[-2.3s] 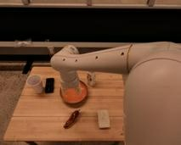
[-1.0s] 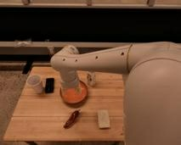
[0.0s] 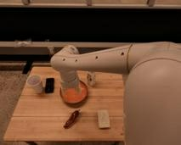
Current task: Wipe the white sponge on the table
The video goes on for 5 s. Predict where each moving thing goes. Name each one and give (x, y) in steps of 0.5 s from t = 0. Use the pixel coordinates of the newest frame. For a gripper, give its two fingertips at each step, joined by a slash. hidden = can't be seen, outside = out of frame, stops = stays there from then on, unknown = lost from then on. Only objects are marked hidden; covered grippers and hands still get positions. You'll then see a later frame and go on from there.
robot's right gripper: (64, 95)/(82, 93) (69, 94)/(86, 93) (90, 91)/(106, 92) (101, 95)/(116, 98) (95, 100)/(111, 103) (93, 106)/(109, 109) (94, 110)/(111, 113) (95, 113)/(111, 116) (95, 115)/(111, 117) (97, 116)/(109, 118) (103, 115)/(104, 115)

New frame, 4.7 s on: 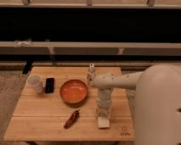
white sponge: (104, 119) (104, 117) (105, 114) (106, 111) (106, 107) (105, 104) (104, 103) (102, 101) (96, 100) (94, 102) (96, 106)
robot's right gripper: (100, 116)/(106, 117) (103, 114)/(104, 115) (104, 112)/(105, 112) (106, 109)/(107, 109) (106, 105)/(107, 105) (104, 101)/(105, 102) (103, 101)/(104, 101) (101, 99)/(102, 100) (95, 98)/(96, 98) (92, 99)/(93, 99) (91, 104)/(92, 104)

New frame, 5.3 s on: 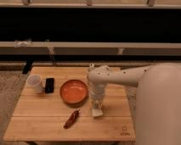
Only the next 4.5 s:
white sponge: (96, 109) (103, 111) (111, 109) (113, 104) (111, 99) (110, 96) (102, 96) (96, 98) (100, 103) (102, 104)
robot's right gripper: (95, 106)/(96, 106) (102, 108)/(103, 108) (109, 106)/(111, 106) (112, 101)/(113, 101) (110, 96)/(111, 96) (108, 94)/(109, 94) (100, 93)/(101, 93) (94, 95)/(95, 95) (96, 100)/(103, 100) (94, 100)/(107, 101)

